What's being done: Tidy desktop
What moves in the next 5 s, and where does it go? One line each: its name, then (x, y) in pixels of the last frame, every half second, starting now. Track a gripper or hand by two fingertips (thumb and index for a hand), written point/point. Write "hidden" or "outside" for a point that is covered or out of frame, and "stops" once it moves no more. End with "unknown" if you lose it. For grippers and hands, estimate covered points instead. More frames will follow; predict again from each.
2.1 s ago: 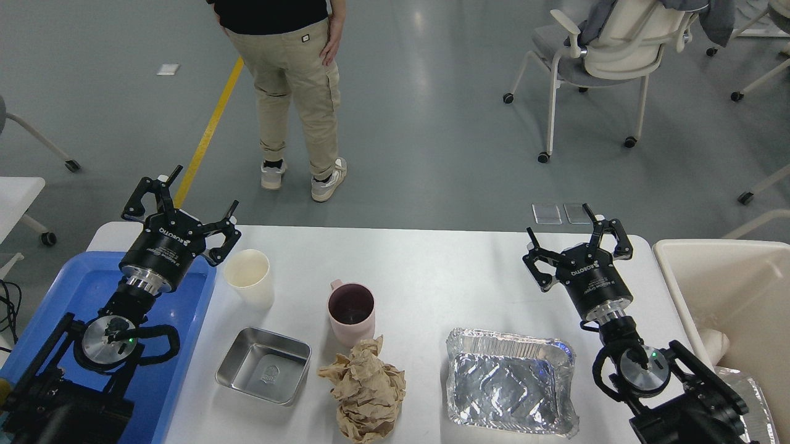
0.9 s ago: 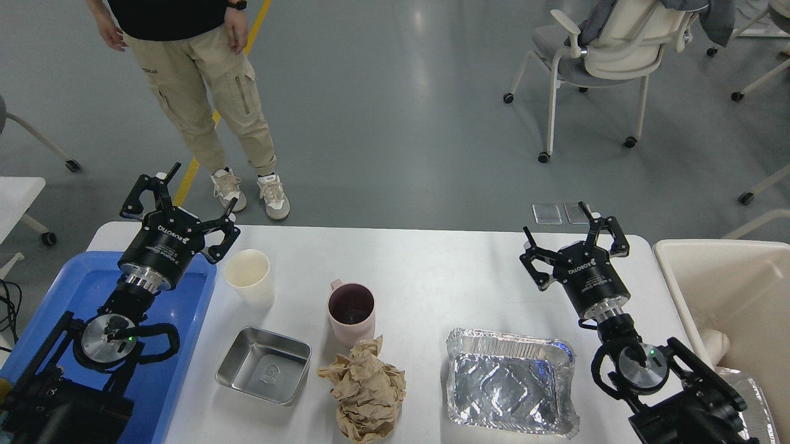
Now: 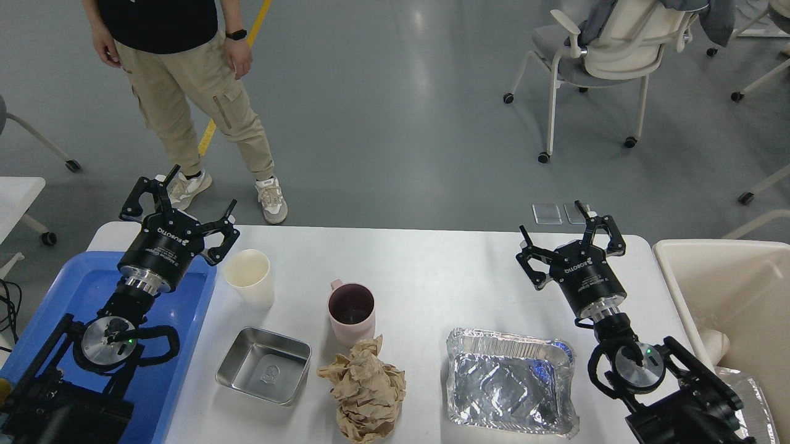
hand on the left: (116, 58)/(117, 68) (80, 60)/(84, 70) (91, 66)/(92, 75) (98, 68)/(100, 77) (103, 69)/(105, 77) (105, 64)/(107, 73) (91, 33)/(91, 43) (86, 0)/(82, 4) (89, 4)/(86, 10) stops
hand on the right: (231, 67)/(236, 79) (172, 62)/(179, 75) (192, 62)/(199, 76) (199, 63)/(206, 76) (204, 64)/(210, 76) (205, 63)/(211, 75) (189, 46)/(196, 57) outside outside outside outside
robot's left gripper: (185, 168)/(235, 199) (185, 167)/(235, 198) (183, 166)/(232, 198) (198, 174)/(244, 208) (199, 181)/(245, 215) (176, 204)/(216, 243) (92, 246)/(103, 299) outside outside outside (44, 228)/(7, 262)
robot's right gripper: (572, 197)/(523, 220) (568, 201)/(519, 224) (569, 202)/(520, 226) (569, 202)/(520, 226) (568, 202)/(519, 226) (566, 200)/(517, 224) (561, 203)/(513, 227) (553, 203)/(505, 228) (552, 204)/(504, 229) (552, 204)/(504, 229) (540, 202)/(492, 226)

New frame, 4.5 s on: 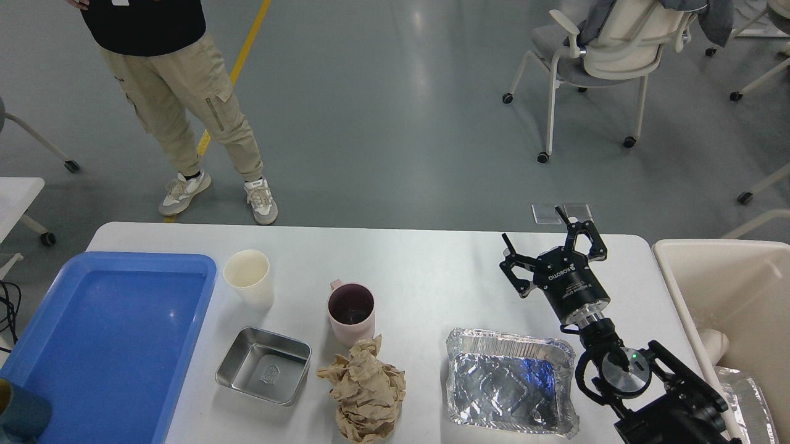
pink mug: (352, 312) (352, 312) (352, 312) (352, 312) (352, 312) (352, 312) (352, 312) (352, 313) (349, 310) (342, 311) (350, 276)
robot's left gripper: outside (32, 227)/outside (157, 227)/(109, 230) (296, 248)/(257, 223) (366, 306)/(337, 267) (387, 328)/(362, 289) (384, 335)/(358, 297) (374, 330)/(355, 307) (357, 324)/(354, 319) (354, 321)/(354, 321) (358, 295)/(358, 295)
robot's right gripper: (552, 204)/(504, 228) (541, 203)/(493, 227) (537, 196)/(489, 221) (531, 195)/(483, 220) (525, 191)/(477, 217) (526, 195)/(478, 221) stops

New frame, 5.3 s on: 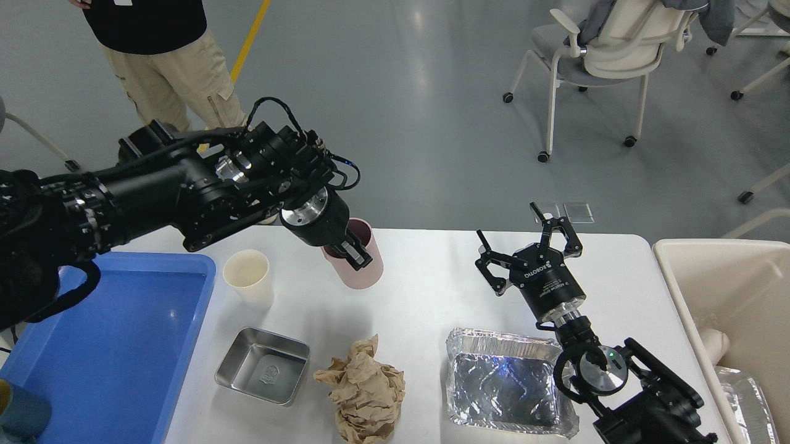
pink mug: (354, 254) (230, 269) (114, 289) (89, 357) (94, 381) (94, 410) (102, 420) stops
robot's left gripper: (369, 256)/(369, 256) (291, 250)/(290, 250) (123, 285)/(123, 285) (102, 358)/(101, 357) (104, 389)/(103, 388) (105, 416)/(101, 412) (117, 433)/(97, 414) (139, 384)/(102, 362) (184, 203)/(157, 222) (147, 241)/(118, 277) (107, 300)/(65, 336)
robot's right gripper: (526, 200)/(478, 225) (529, 198)/(481, 224) (536, 195)/(488, 221) (545, 194)/(497, 221) (547, 194)/(499, 220) (550, 195)/(502, 221) (550, 196)/(502, 222) (549, 196)/(501, 222) (547, 199)/(500, 225) (538, 202)/(492, 230) (533, 208)/(487, 236)

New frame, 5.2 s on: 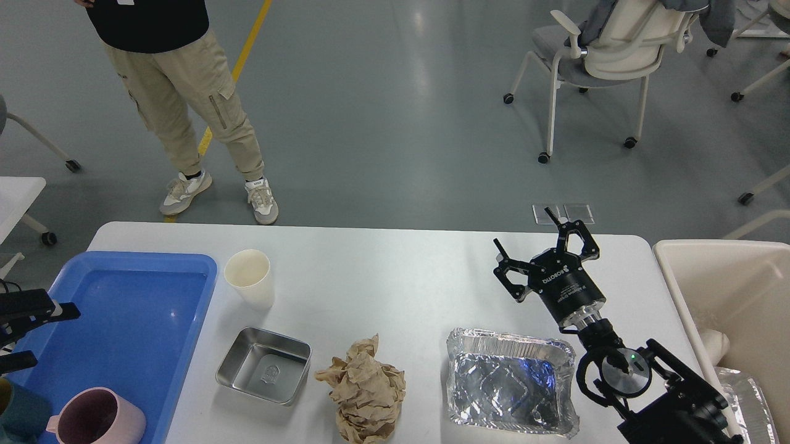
small steel tray: (263, 366) (263, 366) (263, 366) (263, 366) (263, 366) (263, 366) (263, 366) (264, 367) (268, 372) (262, 378) (239, 365)
robot's left gripper: (78, 313)/(37, 357) (92, 287)/(58, 328) (135, 330)/(87, 327) (203, 329)/(163, 309) (223, 344)/(185, 328) (247, 356)/(213, 339) (243, 358)/(213, 344) (245, 361)/(219, 349) (240, 366)/(233, 363) (239, 368)/(239, 368) (212, 360)/(212, 359)

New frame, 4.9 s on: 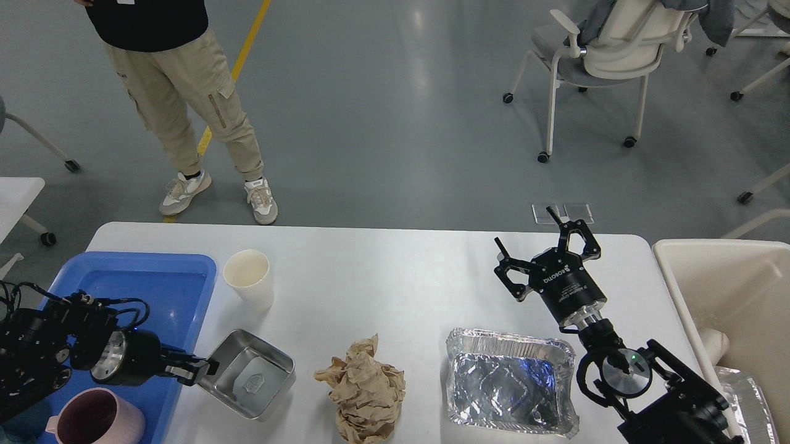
small steel tray: (247, 375) (199, 318) (152, 249) (80, 268) (88, 292) (107, 303) (125, 318) stops
robot's left gripper: (220, 364)/(220, 364) (174, 314)/(173, 314) (122, 250)/(121, 250) (29, 270)/(27, 269) (48, 298)/(45, 298) (74, 310)/(70, 310) (80, 315)/(72, 315) (95, 288)/(52, 299) (128, 182)/(115, 211) (156, 142)/(168, 177) (180, 169)/(201, 203)
robot's right gripper: (542, 204)/(496, 232) (542, 204)/(496, 232) (543, 203)/(497, 232) (541, 200)/(494, 229) (540, 201)/(494, 230) (540, 203)/(494, 231) (540, 204)/(494, 232) (540, 204)/(494, 232) (542, 207)/(497, 236) (545, 211)/(501, 241) (552, 216)/(509, 246)

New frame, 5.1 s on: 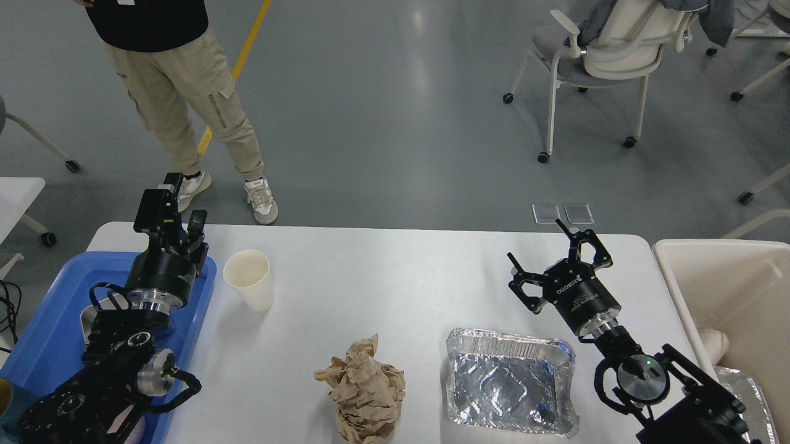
robot's left gripper: (176, 174)/(199, 209) (176, 185)/(203, 219) (162, 184)/(209, 214) (163, 193)/(214, 221) (175, 190)/(225, 219) (184, 197)/(233, 225) (187, 198)/(235, 225) (183, 202)/(231, 230) (177, 213)/(224, 241) (173, 214)/(221, 241) (170, 216)/(218, 243)
robot's right gripper: (551, 217)/(508, 248) (545, 224)/(505, 257) (613, 221)/(572, 255) (655, 214)/(634, 261) (669, 286)/(689, 327) (710, 338)/(744, 379) (719, 355)/(749, 401) (641, 388)/(677, 417) (564, 373)/(596, 393) (546, 378)/(577, 397) (535, 370)/(565, 389)

